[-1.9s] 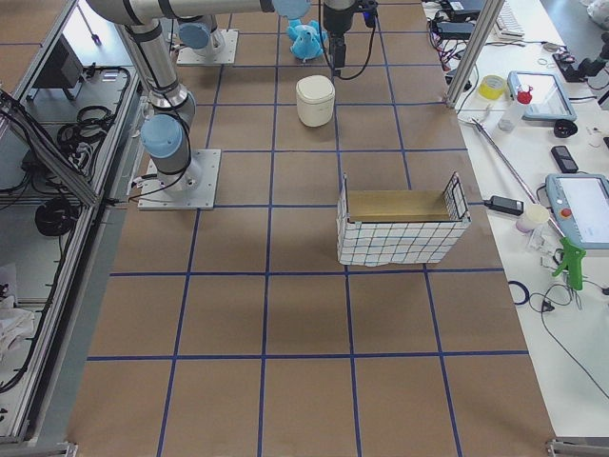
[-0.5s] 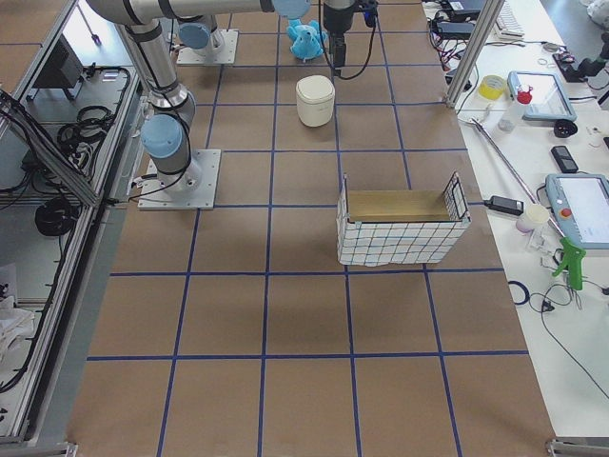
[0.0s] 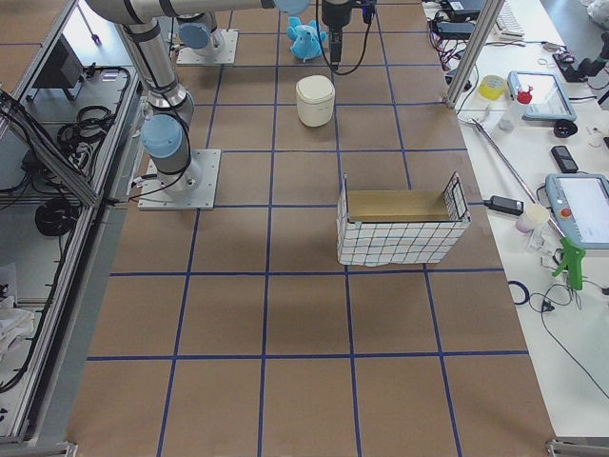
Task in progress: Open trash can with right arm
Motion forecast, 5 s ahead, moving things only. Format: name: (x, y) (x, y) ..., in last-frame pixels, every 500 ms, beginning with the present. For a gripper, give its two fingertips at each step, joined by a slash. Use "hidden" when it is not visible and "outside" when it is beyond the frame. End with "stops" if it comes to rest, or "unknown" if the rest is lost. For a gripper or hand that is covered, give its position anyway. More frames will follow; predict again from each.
robot's right gripper: (334, 50)/(334, 70) (324, 46)/(324, 51) (313, 46)/(313, 47) (304, 62)/(304, 62) (313, 73)/(313, 73) (318, 79)/(318, 79) (315, 86)/(315, 87) (313, 90)/(313, 90) (315, 85)/(315, 85) (314, 69)/(314, 70) (317, 60)/(317, 60)

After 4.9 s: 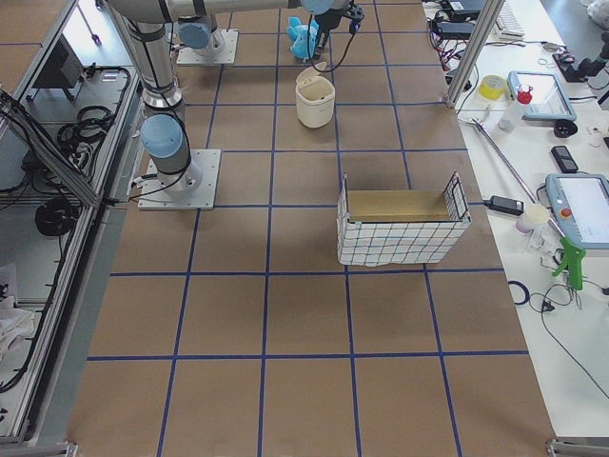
robot's right gripper: (316, 59)/(316, 59) (324, 69)/(325, 69) (328, 72)/(330, 78) (327, 61)/(333, 80) (330, 58)/(335, 77) (331, 56)/(334, 75) (329, 61)/(333, 81) (330, 61)/(330, 81) (330, 61)/(330, 81) (328, 62)/(327, 82) (325, 62)/(324, 82)

